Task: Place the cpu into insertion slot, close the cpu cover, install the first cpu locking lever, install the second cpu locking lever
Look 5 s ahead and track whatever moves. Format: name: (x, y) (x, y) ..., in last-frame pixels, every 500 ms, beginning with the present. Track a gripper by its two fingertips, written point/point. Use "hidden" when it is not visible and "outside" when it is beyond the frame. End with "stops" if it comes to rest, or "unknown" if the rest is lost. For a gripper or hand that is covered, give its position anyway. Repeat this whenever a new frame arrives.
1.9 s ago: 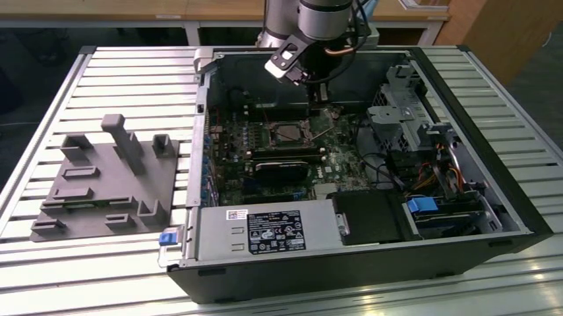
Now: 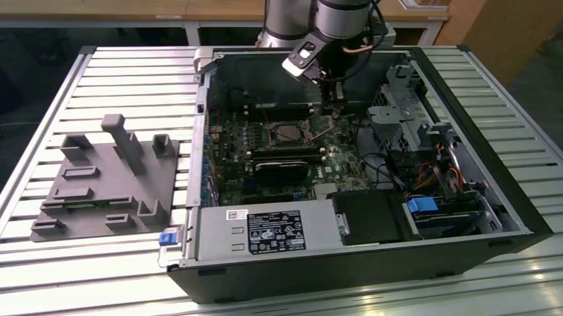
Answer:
gripper: (326, 120)/(326, 120) (329, 120)/(329, 120) (330, 120)/(330, 120) (331, 120)/(331, 120) (332, 120)/(332, 120) (333, 120)/(333, 120) (334, 120)/(334, 120) (336, 120)/(336, 120) stops

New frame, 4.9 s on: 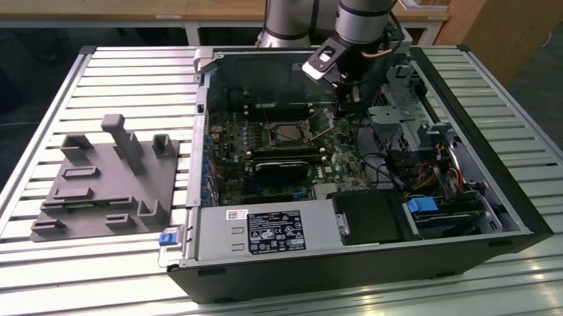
gripper: (338, 122)/(338, 122) (339, 122)/(339, 122) (339, 123)/(339, 123) (336, 124)/(336, 123) (333, 123)/(333, 123) (332, 123)/(332, 123) (332, 123)/(332, 123) (331, 123)/(331, 123) (330, 123)/(330, 123) (327, 123)/(327, 123) (324, 124)/(324, 123)

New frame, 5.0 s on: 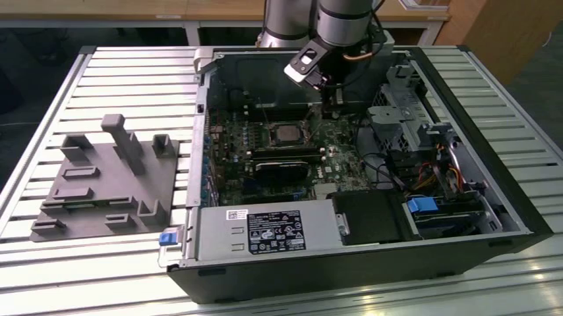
metal cpu socket cover: (313, 120) (311, 120) (308, 119) (306, 119) (303, 119) (301, 120) (299, 121) (297, 122) (295, 123) stops
gripper: (324, 124)/(324, 123) (321, 124)/(321, 124) (317, 124)/(317, 124) (311, 125)/(311, 124) (308, 125)/(308, 125) (305, 126)/(305, 126) (302, 126)/(302, 126) (299, 126)/(299, 126) (295, 127)/(295, 126) (293, 127)/(293, 127) (290, 127)/(290, 127)

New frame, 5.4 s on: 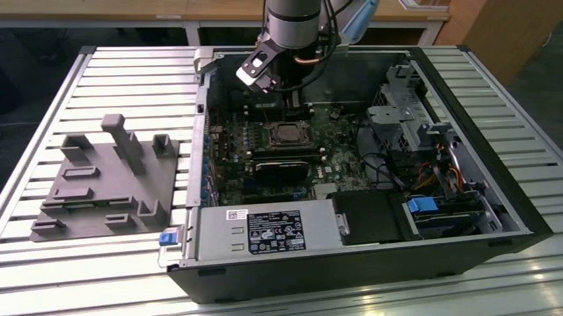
gripper: (290, 127)/(290, 127) (290, 125)/(290, 125) (290, 121)/(290, 121) (291, 117)/(291, 117) stops

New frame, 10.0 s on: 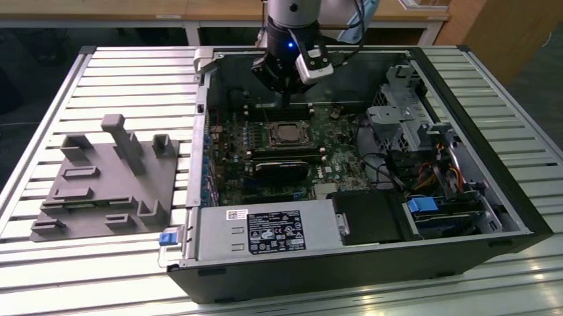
gripper: (286, 113)/(286, 113) (285, 113)/(285, 113) (284, 113)/(284, 113) (284, 113)/(284, 113) (283, 113)/(283, 113) (277, 114)/(277, 114) (272, 115)/(271, 115) (268, 116)/(268, 116) (263, 116)/(263, 116) stops

